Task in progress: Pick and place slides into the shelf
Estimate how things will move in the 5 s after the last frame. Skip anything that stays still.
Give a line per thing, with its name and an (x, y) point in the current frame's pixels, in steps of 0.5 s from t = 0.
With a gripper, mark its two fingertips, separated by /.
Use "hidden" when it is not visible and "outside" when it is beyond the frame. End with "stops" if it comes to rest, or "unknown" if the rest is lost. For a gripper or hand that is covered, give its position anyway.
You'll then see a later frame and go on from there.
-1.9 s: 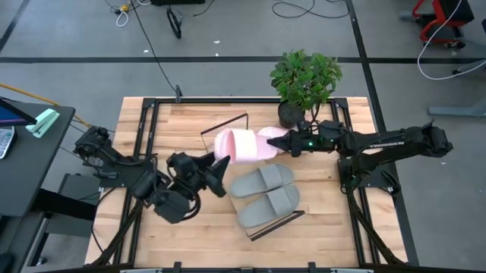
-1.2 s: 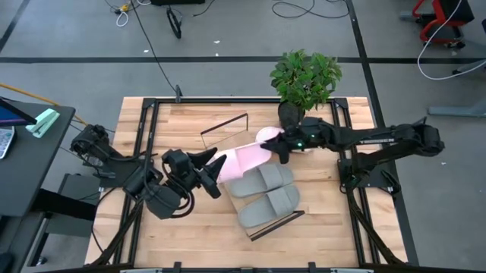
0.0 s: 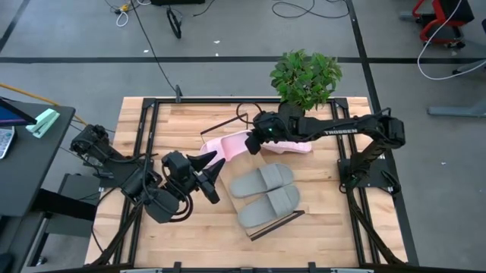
robot's right gripper: (248, 134)/(250, 132) (248, 135)/(250, 134) (248, 134)/(249, 133) (247, 136)/(249, 134) (247, 137)/(250, 132) (248, 137)/(252, 131) (272, 151)/(273, 144) (298, 158)/(298, 150) (297, 159)/(297, 145) (294, 157)/(295, 143) (295, 153)/(297, 143)

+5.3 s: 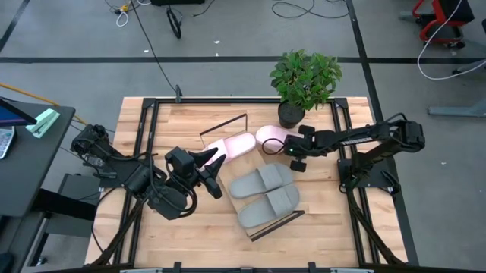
pink slide sandal: (284, 140) (289, 140) (292, 143) (286, 155) (283, 163) (281, 166) (280, 166) (275, 165) (266, 163) (250, 156) (234, 151)
robot's left gripper: (218, 148)/(225, 154) (218, 148)/(225, 154) (218, 148)/(225, 154) (227, 149)/(233, 156) (237, 149)/(242, 161) (243, 154)/(248, 171) (247, 157)/(252, 173) (250, 160)/(251, 162) (245, 163)/(247, 165) (220, 160)/(222, 160) (214, 164)/(216, 164)
robot's right gripper: (297, 149)/(297, 147) (302, 147)/(302, 146) (307, 149)/(307, 148) (305, 156)/(305, 155) (305, 162)/(304, 161) (304, 163)/(304, 163) (301, 162)/(301, 162) (300, 162)/(300, 162) (305, 164)/(300, 156) (301, 156)/(297, 143) (300, 154)/(296, 143)

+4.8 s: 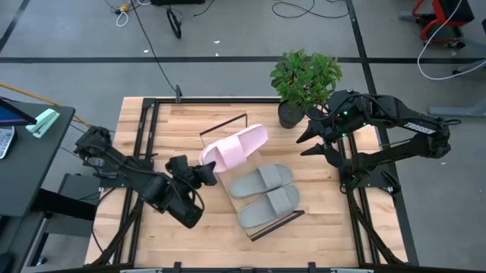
pink slide sandal: (233, 149) (236, 155) (235, 167) (234, 171) stops
robot's left gripper: (214, 162)/(215, 162) (217, 168)/(218, 168) (216, 175)/(217, 175) (214, 183)/(216, 183) (213, 182)/(215, 181) (217, 186)/(219, 186) (216, 185)/(220, 185) (214, 179)/(221, 181) (213, 181)/(222, 183) (212, 180)/(224, 183) (210, 184)/(224, 186)

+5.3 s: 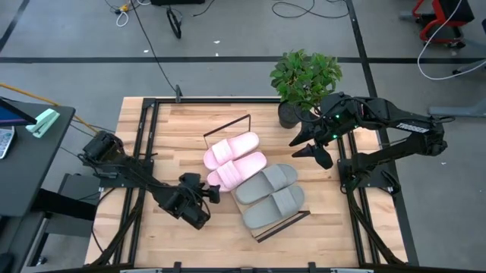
robot's left gripper: (206, 184)/(220, 186) (204, 167)/(216, 173) (218, 172)/(223, 186) (228, 175)/(228, 176) (212, 145)/(212, 145) (191, 143)/(191, 143) (185, 145)/(185, 145) (179, 144)/(179, 144) (178, 143)/(178, 143) (182, 148)/(182, 148) (189, 162)/(189, 162)
robot's right gripper: (292, 156)/(290, 146) (301, 159)/(299, 149) (310, 158)/(310, 153) (301, 161)/(301, 161) (301, 159)/(301, 159) (297, 161)/(297, 161) stops

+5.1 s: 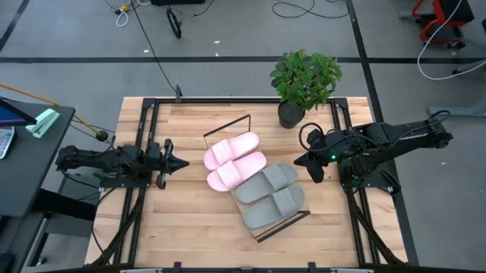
robot's right gripper: (295, 163)/(295, 163) (299, 160)/(299, 160) (296, 163)/(296, 163) (300, 168)/(300, 168) stops

